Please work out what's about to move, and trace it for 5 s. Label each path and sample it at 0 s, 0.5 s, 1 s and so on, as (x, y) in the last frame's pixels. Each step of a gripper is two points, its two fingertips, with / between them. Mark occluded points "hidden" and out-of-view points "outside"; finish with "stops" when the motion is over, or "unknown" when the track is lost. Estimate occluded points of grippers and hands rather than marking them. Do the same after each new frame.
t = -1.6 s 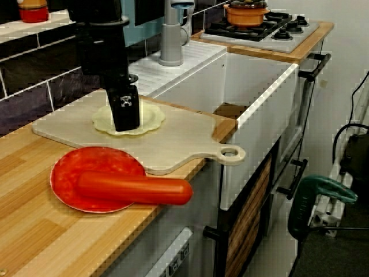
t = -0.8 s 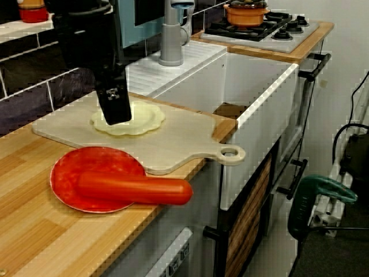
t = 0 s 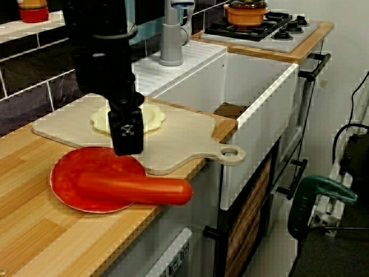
red toy sausage: (134, 189) (134, 189) (134, 189) (134, 189) (134, 189) (134, 189) (135, 183) (135, 168) (135, 153) (136, 137) (136, 122)
red round plate: (98, 179) (98, 179) (98, 179) (98, 179) (98, 178) (98, 177) (96, 176) (92, 175) (87, 174) (83, 173) (79, 172)
black robot gripper: (129, 154)/(129, 130) (125, 165)/(125, 141) (120, 177)/(122, 152) (116, 189)/(118, 162) (115, 200)/(119, 172) (116, 210)/(120, 181) (117, 211)/(120, 182) (119, 195)/(120, 169) (121, 179)/(120, 156) (124, 163)/(120, 144) (126, 147)/(120, 131)

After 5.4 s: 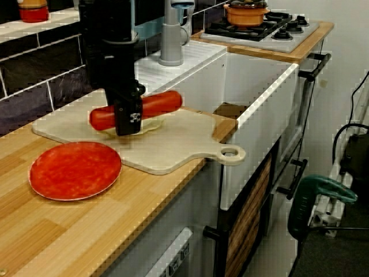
red toy sausage: (137, 110) (134, 103) (132, 96) (127, 96) (123, 100) (123, 104) (123, 107) stops
black robot gripper: (128, 134)/(120, 121) (126, 126)/(119, 113) (124, 117)/(118, 105) (118, 116)/(114, 104) (111, 118)/(109, 106) (105, 118)/(102, 104) (98, 118)/(96, 102) (95, 118)/(92, 100) (102, 118)/(102, 100) (107, 113)/(112, 97) (109, 106)/(121, 92)

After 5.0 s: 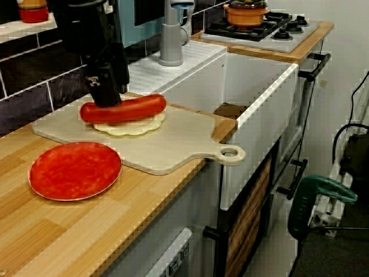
red toy sausage: (123, 110) (123, 110) (123, 110) (123, 110) (123, 110) (123, 110) (123, 109) (122, 105) (121, 101) (111, 97) (95, 97)
black robot gripper: (109, 106)/(121, 92) (137, 109)/(148, 89) (143, 103)/(150, 84) (147, 98)/(149, 81) (140, 99)/(142, 83) (137, 108)/(136, 91) (134, 114)/(133, 98) (134, 116)/(132, 102) (134, 118)/(131, 106) (125, 114)/(122, 102) (111, 115)/(109, 103)

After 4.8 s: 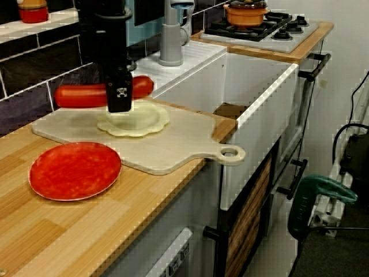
red toy sausage: (104, 94) (81, 102) (67, 115) (67, 134) (69, 143) (71, 150) (68, 155) (66, 160) (63, 165) stops
black robot gripper: (120, 111)/(117, 100) (98, 121)/(96, 108) (85, 134)/(84, 121) (85, 154)/(84, 140) (88, 164)/(86, 149) (90, 169)/(88, 154) (91, 170)/(89, 152) (92, 170)/(89, 150) (93, 170)/(89, 148) (107, 154)/(103, 132) (122, 137)/(118, 117)

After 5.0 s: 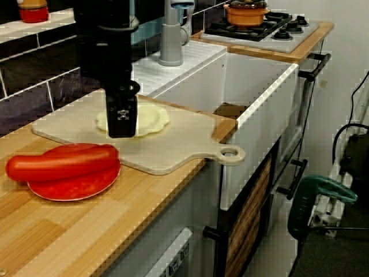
pale yellow scalloped plate: (133, 119) (133, 119) (133, 119) (133, 119) (133, 119) (133, 119) (133, 119) (131, 118) (128, 117) (121, 115) (114, 114)
black robot gripper: (122, 137)/(118, 117) (150, 134)/(155, 112) (179, 132)/(192, 107) (188, 136)/(204, 115) (190, 139)/(207, 119) (180, 139)/(197, 121) (171, 139)/(188, 122) (164, 138)/(181, 122) (160, 137)/(177, 121) (153, 137)/(169, 120) (146, 136)/(162, 119)

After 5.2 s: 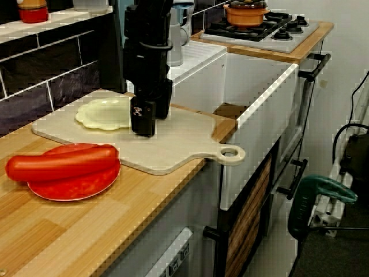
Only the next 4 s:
black robot gripper: (143, 136)/(159, 118) (123, 125)/(138, 107) (103, 115)/(118, 95) (79, 122)/(94, 102) (71, 133)/(85, 111) (62, 144)/(76, 121) (59, 151)/(72, 128) (57, 157)/(69, 133) (54, 163)/(65, 139)

